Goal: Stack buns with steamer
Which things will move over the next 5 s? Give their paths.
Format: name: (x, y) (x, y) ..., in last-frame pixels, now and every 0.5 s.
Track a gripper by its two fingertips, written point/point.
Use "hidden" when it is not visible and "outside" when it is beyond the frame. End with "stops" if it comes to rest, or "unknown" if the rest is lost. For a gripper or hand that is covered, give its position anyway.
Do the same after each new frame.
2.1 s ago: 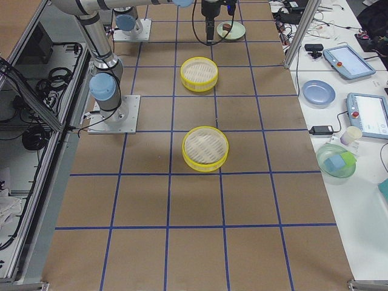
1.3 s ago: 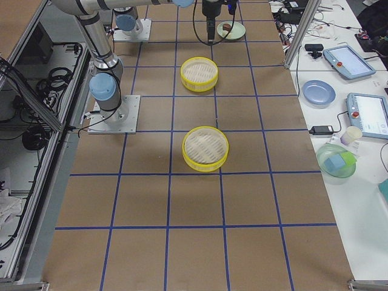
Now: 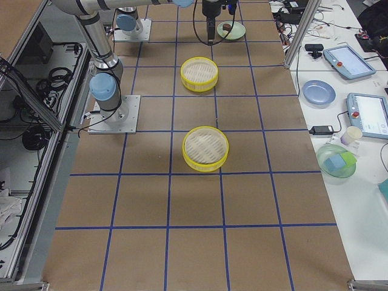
yellow steamer tier: (206, 149) (206, 149) (206, 149) (206, 149) (206, 149) (206, 149) (206, 149) (206, 149) (206, 149) (205, 147) (205, 138)
white bun: (226, 33) (226, 33) (226, 33) (226, 33) (226, 33) hidden hidden (218, 38) (211, 46) (198, 60) (198, 63)
robot's left gripper: (227, 3)/(224, 11) (231, 14)/(227, 21) (230, 26)/(225, 32) (228, 32)/(225, 36) (228, 32)/(227, 33) (229, 30)/(229, 30) (230, 25)/(230, 25) (222, 32)/(222, 32) (206, 51)/(206, 51) (197, 59)/(197, 60) (197, 57)/(199, 61)
robot's right gripper: (210, 33)/(210, 45) (209, 33)/(210, 45) (209, 34)/(210, 45) (209, 34)/(210, 45) (209, 34)/(210, 45) (210, 34)/(210, 46) (209, 50)/(210, 63) (213, 94)/(213, 109) (214, 137)/(217, 152) (212, 157)/(215, 170) (213, 165)/(213, 167)

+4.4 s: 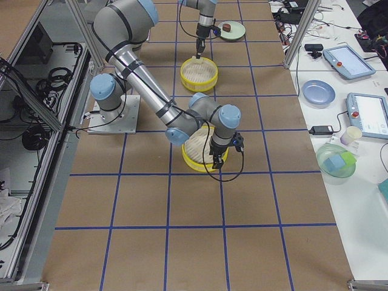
yellow steamer tier: (206, 149) (205, 139) (204, 129) (204, 109) (204, 78) (202, 64) (200, 65) stops
robot's left gripper: (197, 59)/(197, 59) (197, 58)/(199, 61) (201, 52)/(204, 57) (211, 42)/(215, 47) (221, 24)/(222, 31) (225, 15)/(222, 23) (228, 18)/(223, 26) (230, 23)/(225, 30) (228, 27)/(224, 32) (230, 26)/(228, 28) (231, 22)/(231, 23)
robot's right gripper: (212, 157)/(214, 169) (213, 164)/(214, 167) (211, 154)/(211, 156) (209, 125)/(209, 127) (205, 86)/(205, 88) (203, 77)/(203, 78) (201, 78)/(201, 79) (200, 79)/(200, 80) (200, 79)/(200, 80) (204, 74)/(204, 78) (211, 43)/(212, 54)

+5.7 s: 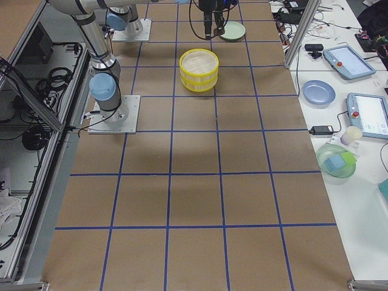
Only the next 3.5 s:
brown bun: (219, 31) (209, 43) (203, 50) (202, 54) (200, 58) stops
robot's left gripper: (219, 33)/(220, 34) (206, 47)/(206, 47) (201, 50)/(204, 53) (199, 48)/(205, 53) (205, 41)/(212, 46) (215, 18)/(220, 24) outside/(215, 2) outside

